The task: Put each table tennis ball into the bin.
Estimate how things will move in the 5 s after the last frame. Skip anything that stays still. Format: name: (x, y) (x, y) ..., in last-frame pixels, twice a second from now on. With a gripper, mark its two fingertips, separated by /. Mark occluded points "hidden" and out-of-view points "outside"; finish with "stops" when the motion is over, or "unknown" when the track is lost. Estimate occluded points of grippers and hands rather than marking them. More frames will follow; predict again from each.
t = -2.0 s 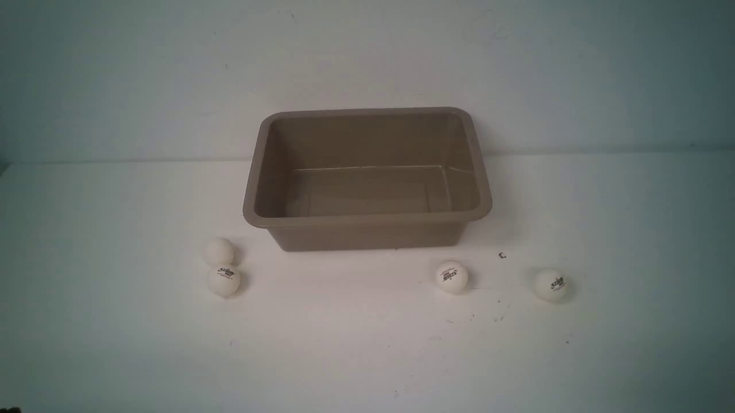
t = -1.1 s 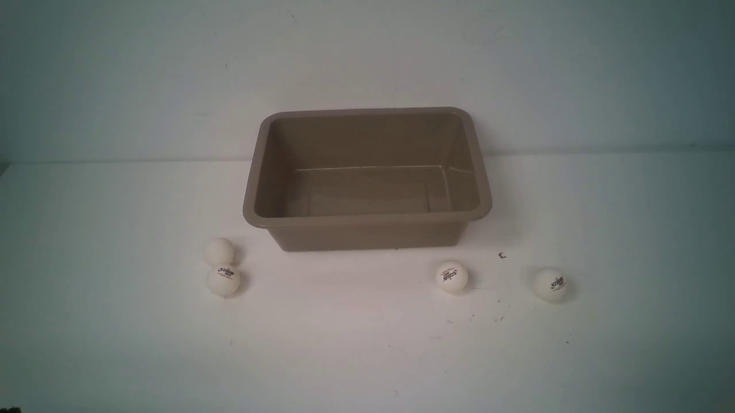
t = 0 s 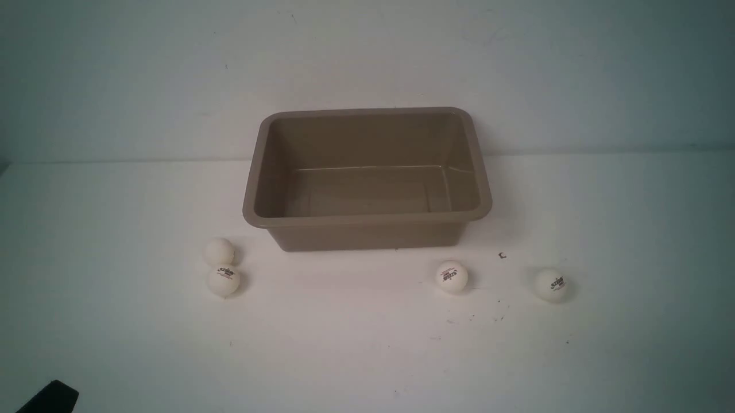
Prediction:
white table tennis ball: (551, 286) (551, 286) (551, 286) (551, 286) (551, 286) (551, 286) (551, 286) (551, 286) (552, 286) (571, 276) hidden
robot's left gripper: (64, 395)/(64, 395) (14, 357)/(14, 357) (85, 309)/(85, 309) (110, 294)/(110, 294) (136, 300)/(137, 300) stops
robot's right gripper: outside outside outside (584, 251)/(585, 251) (541, 253)/(562, 242) (543, 245)/(574, 236) (543, 253)/(575, 243) (539, 270)/(571, 260) (534, 292)/(563, 284) (553, 222)/(580, 211) (410, 142)/(434, 127)

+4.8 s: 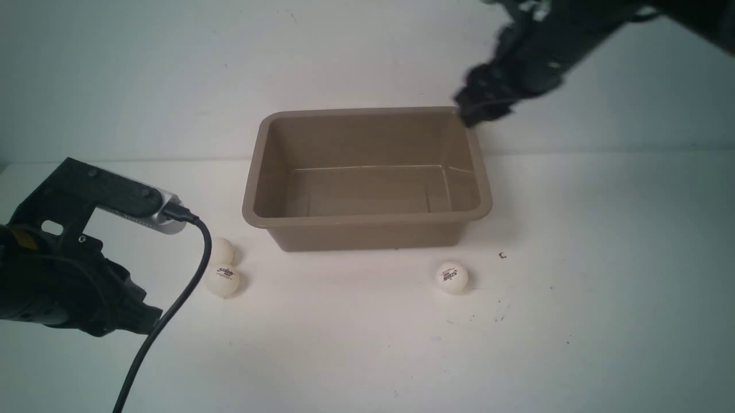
white table tennis ball: hidden (424, 185) (411, 213) (392, 222) (380, 222) (381, 223) (390, 223) (398, 223) (394, 223) hidden (395, 223)
robot's left gripper: (136, 300)/(136, 300) (135, 307)/(135, 307) (135, 307)/(135, 307) (135, 307)/(135, 307) (134, 313)/(135, 313) stops
robot's right gripper: (448, 118)/(475, 103) (407, 193)/(430, 178) (413, 183)/(443, 164) (512, 180)/(550, 154) (497, 274)/(533, 253) (449, 280)/(486, 268) (435, 273)/(469, 260) (438, 291)/(470, 277) (438, 289)/(464, 278) (422, 321)/(446, 304) (385, 163)/(413, 145)

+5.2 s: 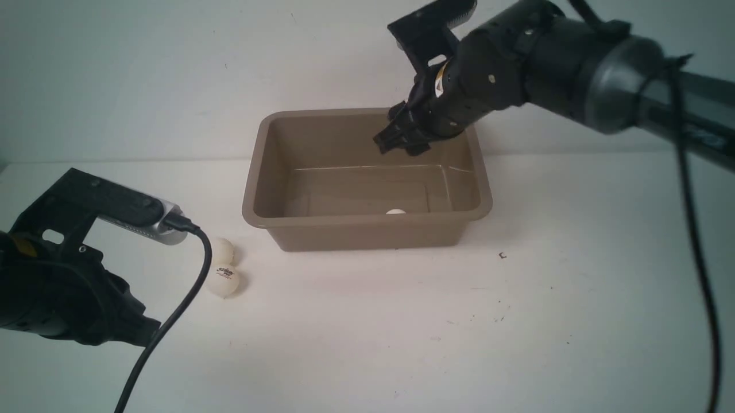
white table tennis ball: hidden hidden hidden (410, 177) (392, 179) (376, 184) (372, 185) (376, 184) (382, 181) stops
white table tennis ball: (224, 280) (224, 280) (224, 280) (224, 280) (224, 280) hidden hidden hidden hidden hidden (338, 209)
robot's left gripper: (134, 315)/(134, 315) (134, 315)/(134, 315) (134, 315)/(134, 315) (166, 287)/(193, 297) (186, 277)/(228, 283) (200, 272)/(240, 277) (211, 279)/(247, 281) (223, 286)/(249, 288) (254, 148)/(283, 154) (311, 176)/(334, 187) (267, 104)/(293, 121)
robot's right gripper: (402, 137)/(429, 122) (396, 166)/(421, 151) (396, 170)/(427, 152) outside outside outside outside outside outside outside outside

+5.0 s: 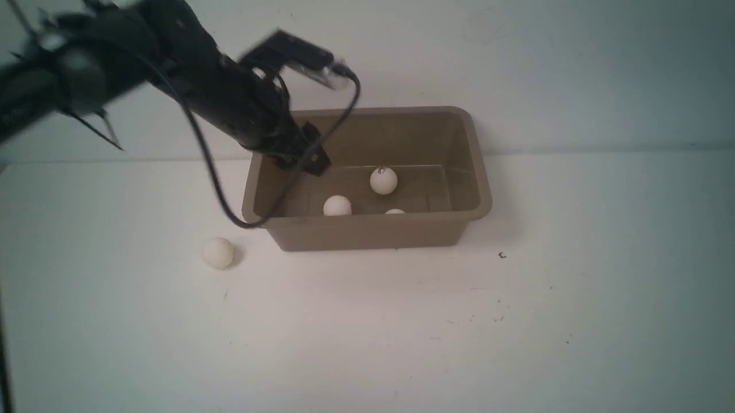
white table tennis ball: (338, 209) (353, 203) (349, 208) (338, 218) (342, 213) stops
white table tennis ball: (219, 252) (219, 252) (219, 252) hidden hidden hidden (271, 148) (285, 181) hidden (300, 168) (299, 168)
robot's left gripper: (267, 104)/(293, 121) (167, 181)/(196, 197) (188, 218)/(222, 234) (206, 244)/(239, 257) (220, 248)/(249, 256) (188, 194)/(214, 198) (241, 131)/(269, 142) (278, 186)/(302, 199) (273, 161)/(309, 179) (222, 27)/(222, 27) (32, 188)/(32, 188)

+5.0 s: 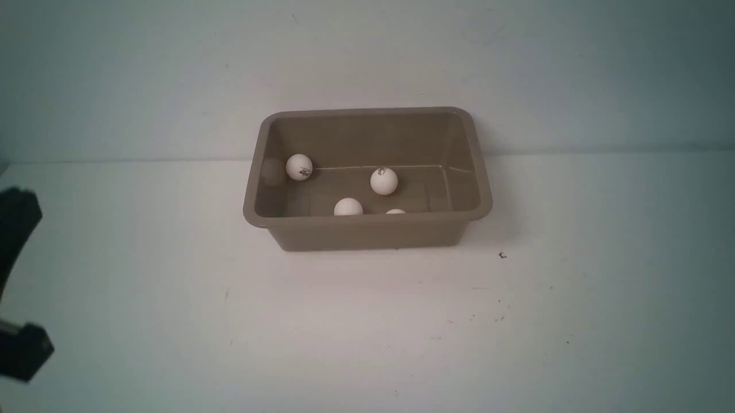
robot's left gripper: (32, 188)/(32, 188) (19, 294)/(19, 294) (6, 288)/(6, 288) (55, 303)/(55, 303) (65, 307)/(65, 307) (65, 307)/(65, 307) (65, 307)/(65, 307) (65, 307)/(65, 307) (65, 307)/(65, 307) (64, 306)/(64, 306) outside

